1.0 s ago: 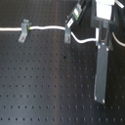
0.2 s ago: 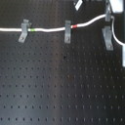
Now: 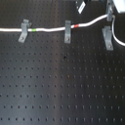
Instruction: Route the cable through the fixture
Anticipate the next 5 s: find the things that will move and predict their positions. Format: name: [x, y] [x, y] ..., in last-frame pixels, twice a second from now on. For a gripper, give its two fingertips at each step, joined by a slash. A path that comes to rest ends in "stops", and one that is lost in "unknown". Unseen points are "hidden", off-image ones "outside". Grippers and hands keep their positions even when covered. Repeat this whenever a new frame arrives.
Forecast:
white cable: [72, 27] [73, 29] [72, 30] [73, 28] [75, 26] [75, 26] [74, 29] [73, 30] [71, 30] [70, 30] [69, 31]
robot gripper: [109, 21]/[110, 18] [110, 20]/[110, 17] [110, 20]/[110, 17] [111, 16]/[111, 14] [112, 13]/[113, 10] [111, 11]/[112, 8] [112, 15]/[112, 12] [109, 18]/[109, 15] [106, 19]/[107, 16] [104, 21]/[104, 18] [101, 22]/[102, 20]

